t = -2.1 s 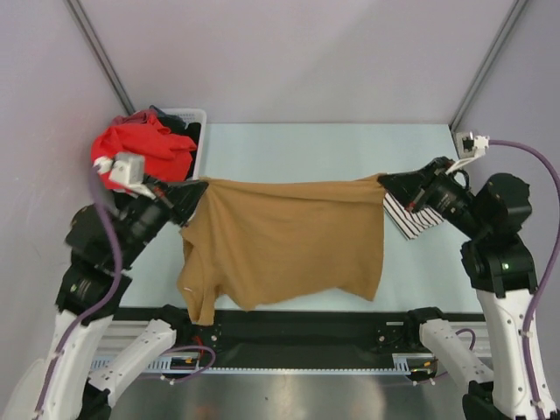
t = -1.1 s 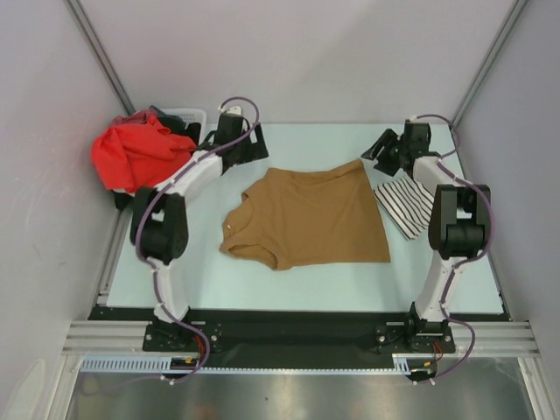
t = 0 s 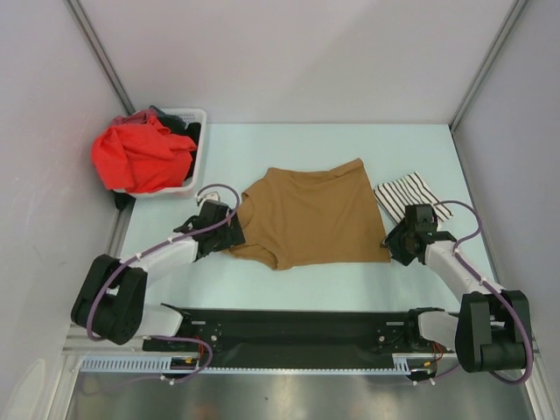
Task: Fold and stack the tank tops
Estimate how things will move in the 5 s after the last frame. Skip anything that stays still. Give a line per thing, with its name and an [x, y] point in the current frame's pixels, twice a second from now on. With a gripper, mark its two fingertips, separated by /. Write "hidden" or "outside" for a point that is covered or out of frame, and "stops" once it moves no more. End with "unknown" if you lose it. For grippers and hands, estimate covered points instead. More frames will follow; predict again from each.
robot's left gripper: [217, 245]/[241, 238] [220, 252]/[231, 248] [214, 251]/[216, 249] [219, 254]/[243, 247] [263, 267]/[279, 265] [284, 268]/[284, 268] [269, 282]/[269, 282] [267, 263]/[267, 263] [266, 246]/[266, 246] [266, 228]/[266, 228] [264, 222]/[266, 222]
robot's right gripper: [383, 245]/[393, 255] [388, 256]/[388, 256] [390, 263]/[390, 263] [388, 266]/[388, 266] [387, 266]/[387, 266] [387, 266]/[387, 266] [387, 269]/[387, 269] [386, 254]/[386, 254] [383, 233]/[383, 233] [382, 219]/[382, 219] [377, 211]/[379, 212]

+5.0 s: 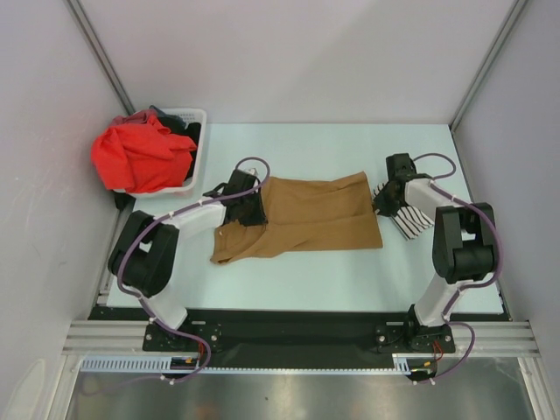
tan tank top: [301, 219] [301, 219] [301, 219] [301, 219] [301, 219] [301, 219] [301, 219] [301, 219] [301, 220] [301, 228] [303, 243]
robot's left gripper: [262, 222]/[266, 221] [237, 215]/[257, 212] [219, 248]/[239, 241] [208, 266]/[224, 256] [212, 260]/[212, 260] [206, 243]/[207, 242] [199, 236]/[207, 227] [196, 253]/[211, 239] [212, 248]/[212, 248] [199, 251]/[199, 251] [195, 259]/[197, 257]
robot's right gripper: [376, 210]/[379, 212] [382, 216]/[391, 222] [376, 246]/[387, 255] [378, 243]/[378, 243] [378, 243]/[378, 243] [379, 243]/[379, 243] [379, 246]/[379, 246] [380, 247]/[380, 247] [379, 250]/[379, 250] [383, 271]/[383, 271] [387, 287]/[387, 287]

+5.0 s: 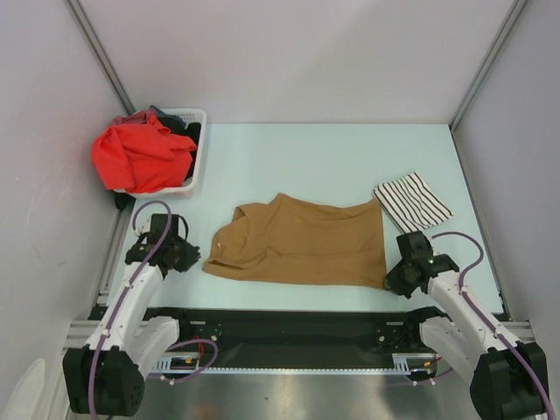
folded black-and-white striped tank top: [412, 204] [412, 204] [414, 202] [418, 197] [424, 192] stops
robot's left gripper: [195, 259]/[197, 257] [195, 237]/[209, 225] [218, 211]/[234, 201] [227, 205]/[242, 195] [241, 211]/[255, 202] [241, 209]/[251, 203] [241, 206]/[243, 205] [227, 200]/[234, 197] [213, 204]/[232, 197] [223, 205]/[244, 196] [221, 212]/[240, 200]
robot's right gripper: [387, 287]/[387, 287] [388, 261]/[397, 269] [376, 222]/[386, 229] [394, 200]/[405, 213] [390, 195]/[402, 208] [379, 201]/[390, 210] [376, 203]/[376, 203] stops

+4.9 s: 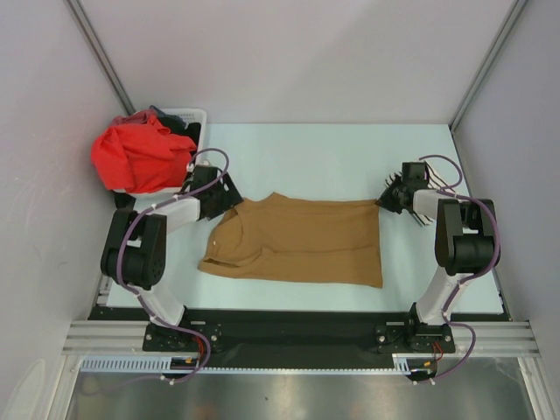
robot's left gripper: [223, 211]/[242, 200] [227, 214]/[246, 203] [238, 207]/[256, 196] [240, 205]/[259, 193] [216, 206]/[238, 194] [219, 197]/[243, 186] [226, 207]/[250, 197] [239, 177]/[263, 171] [270, 194]/[286, 191] [279, 189]/[280, 189] [269, 187]/[270, 187]
robot's right gripper: [379, 203]/[379, 203] [379, 203]/[379, 203] [379, 203]/[379, 203] [379, 203]/[379, 203] [379, 203]/[379, 203] [379, 203]/[379, 203] [376, 203]/[376, 203] [376, 202]/[376, 202] [376, 202]/[376, 202] [377, 193]/[377, 193] [376, 189]/[380, 192]

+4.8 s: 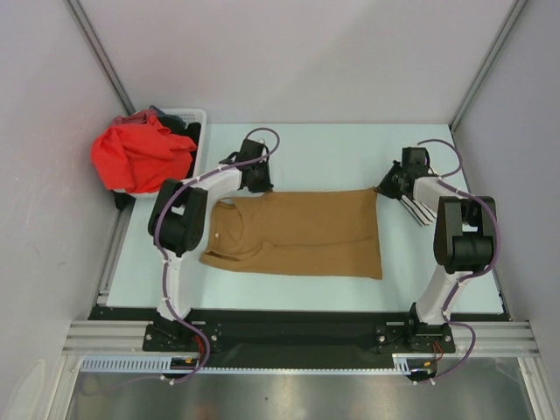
tan tank top: [296, 234] [295, 234] [295, 234] [295, 234] [294, 235] [293, 237] [294, 243] [295, 246] stops
robot's left gripper: [270, 190]/[271, 190] [273, 186]/[274, 185] [272, 186]/[273, 186] [271, 187]/[272, 187] [270, 190]/[270, 190] [269, 194]/[269, 194] [267, 212]/[267, 212] [266, 225]/[266, 225] [253, 248]/[263, 248] [238, 237]/[262, 235] [222, 273]/[245, 266]
robot's right gripper: [378, 189]/[378, 190] [370, 188]/[377, 193] [363, 186]/[365, 187] [371, 186]/[371, 186] [370, 187]/[370, 187] [374, 197]/[374, 197] [383, 211]/[383, 211] [384, 227]/[384, 227] [380, 243]/[387, 247] [375, 225]/[390, 234] [369, 224]/[375, 227]

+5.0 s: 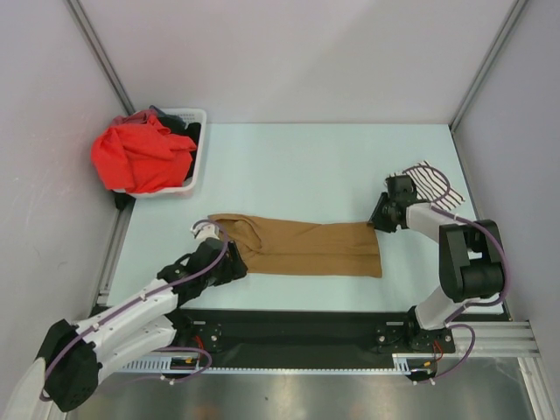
tan tank top: [296, 248] [306, 245] [304, 232] [299, 222] [299, 221] [302, 226] [302, 226] [303, 226] [303, 220] [303, 204] [304, 199]
robot's left gripper: [222, 273]/[245, 267] [230, 236]/[249, 226] [283, 163]/[300, 156] [256, 181]/[280, 175] [247, 245]/[273, 246] [254, 285]/[274, 286] [268, 291]/[279, 291] [277, 299]/[277, 299] [279, 281]/[279, 281] [276, 230]/[276, 230] [265, 204]/[288, 201]
robot's right gripper: [369, 223]/[374, 226] [374, 229]/[374, 229] [332, 274]/[336, 276] [329, 270]/[341, 274] [328, 280]/[329, 280] [331, 291]/[332, 291] [333, 290]/[334, 291] [333, 291]/[334, 291] [329, 270]/[329, 270] [332, 220]/[332, 220] [327, 193]/[343, 199]

